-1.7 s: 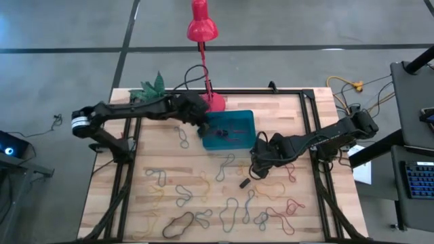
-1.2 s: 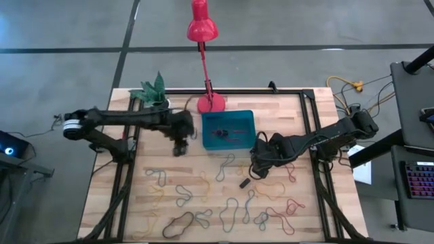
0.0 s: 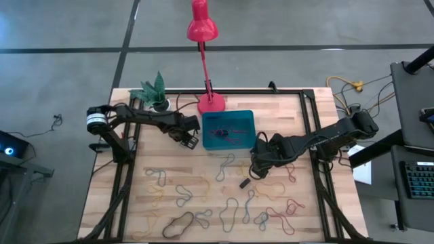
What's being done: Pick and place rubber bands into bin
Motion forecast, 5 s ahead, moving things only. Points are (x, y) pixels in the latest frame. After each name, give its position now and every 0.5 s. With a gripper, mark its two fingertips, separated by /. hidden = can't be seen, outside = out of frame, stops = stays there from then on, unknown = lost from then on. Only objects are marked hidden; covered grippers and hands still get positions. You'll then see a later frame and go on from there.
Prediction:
gray-blue rubber band: hidden hidden hidden (184, 142) hidden hidden hidden hidden hidden hidden (220, 123)
robot's left gripper: (184, 138)/(188, 141) (186, 140)/(190, 142) (191, 142)/(191, 142) (202, 122)/(202, 122) (190, 139)/(191, 140) (189, 143)/(187, 147) (184, 143)/(182, 146) (186, 144)/(185, 146) (184, 147)/(184, 147) (197, 138)/(197, 138) (216, 110)/(216, 110)

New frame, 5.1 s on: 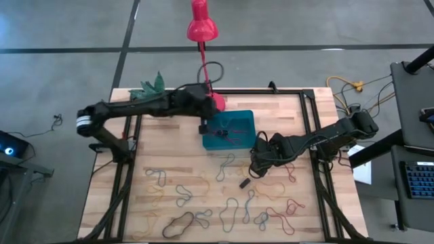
small black block: hidden hidden hidden (255, 154) (255, 154) (255, 154) (255, 154) hidden hidden hidden (230, 136)
robot's left gripper: (219, 109)/(219, 109) (223, 127)/(223, 129) (216, 127)/(217, 133) (202, 119)/(203, 125) (192, 124)/(194, 129) (196, 122)/(198, 128) stops
robot's right gripper: (257, 160)/(266, 149) (257, 160)/(266, 149) (258, 164)/(263, 151) (269, 165)/(272, 151) (264, 166)/(265, 152) (259, 163)/(262, 151) (258, 159)/(260, 150) (257, 156)/(257, 153) (251, 161)/(251, 160) (236, 134)/(237, 133) (238, 149)/(241, 139)

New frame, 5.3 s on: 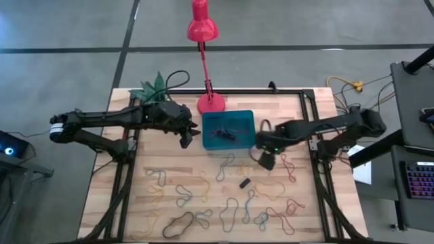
red rubber band: (289, 168) (289, 168) (289, 168) (289, 168) (285, 165) (270, 149) (250, 132) (237, 134) stops
robot's left gripper: (198, 125)/(200, 130) (200, 129)/(202, 134) (201, 130)/(203, 135) (201, 130)/(203, 135) (201, 129)/(203, 134) (201, 129)/(202, 134) (202, 129)/(203, 134) (202, 131)/(203, 136) (202, 131)/(203, 136) (202, 131)/(203, 136) (203, 138)/(204, 143)
robot's right gripper: (265, 158)/(270, 149) (283, 161)/(292, 159) (281, 163)/(289, 160) (280, 163)/(285, 161) (276, 163)/(276, 163) (252, 153)/(252, 153) (242, 120)/(242, 120) (243, 134)/(247, 131) (249, 157)/(253, 149) (263, 184)/(268, 178) (284, 196)/(291, 192)

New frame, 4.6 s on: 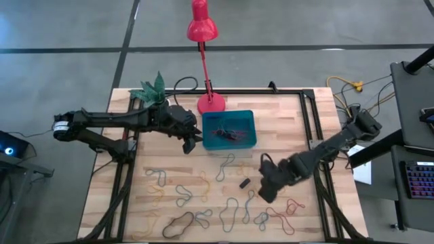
red rubber band: (294, 207) (294, 207) hidden hidden hidden hidden (262, 165) (240, 129) hidden hidden (243, 144)
robot's left gripper: (202, 132)/(204, 137) (203, 139)/(205, 145) (204, 141)/(205, 146) (204, 141)/(205, 146) (204, 141)/(205, 146) (204, 141)/(205, 146) (204, 141)/(205, 146) (204, 141)/(205, 146) (204, 141)/(205, 146) (200, 142)/(201, 147) (164, 161)/(163, 167)
robot's right gripper: (266, 188)/(270, 182) (286, 202)/(293, 197) (297, 211)/(303, 205) (301, 210)/(305, 204) (300, 211)/(304, 206) (295, 209)/(295, 208) (260, 161)/(260, 161) (242, 125)/(242, 125) (242, 147)/(244, 145) (239, 134)/(246, 128) (249, 144)/(254, 135)

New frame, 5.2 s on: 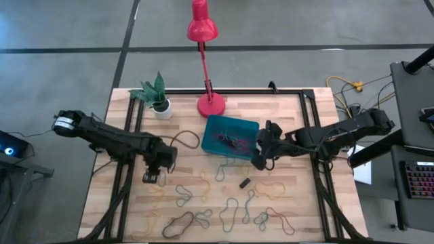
gray-blue rubber band: (157, 176) (157, 176) (157, 176) (171, 163) (203, 143) (219, 136) stops
robot's left gripper: (162, 169)/(160, 174) (159, 170)/(158, 176) (160, 174)/(160, 175) (180, 163)/(180, 163) (207, 120)/(207, 120) (221, 132)/(222, 134) (213, 125)/(214, 133) (195, 137)/(197, 145) (191, 143)/(192, 151) stops
robot's right gripper: (249, 149)/(254, 140) (247, 151)/(252, 142) (246, 151)/(251, 142) (246, 150)/(251, 142) (247, 150)/(252, 142) (251, 151)/(256, 144) (255, 164)/(260, 155) (255, 187)/(252, 177) (248, 191)/(245, 181) (246, 185)/(245, 179) (232, 157)/(232, 157)

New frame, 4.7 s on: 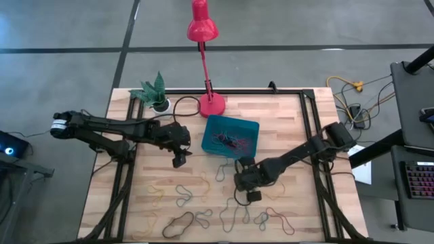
robot's right gripper: (243, 181)/(243, 180) (236, 138)/(236, 138) (241, 137)/(243, 130) (269, 150)/(274, 143) (261, 140)/(266, 135) (263, 146)/(267, 141) (262, 125)/(268, 121) (250, 162)/(253, 157) (239, 166)/(241, 163) (244, 164)/(245, 162) (247, 175)/(246, 167)

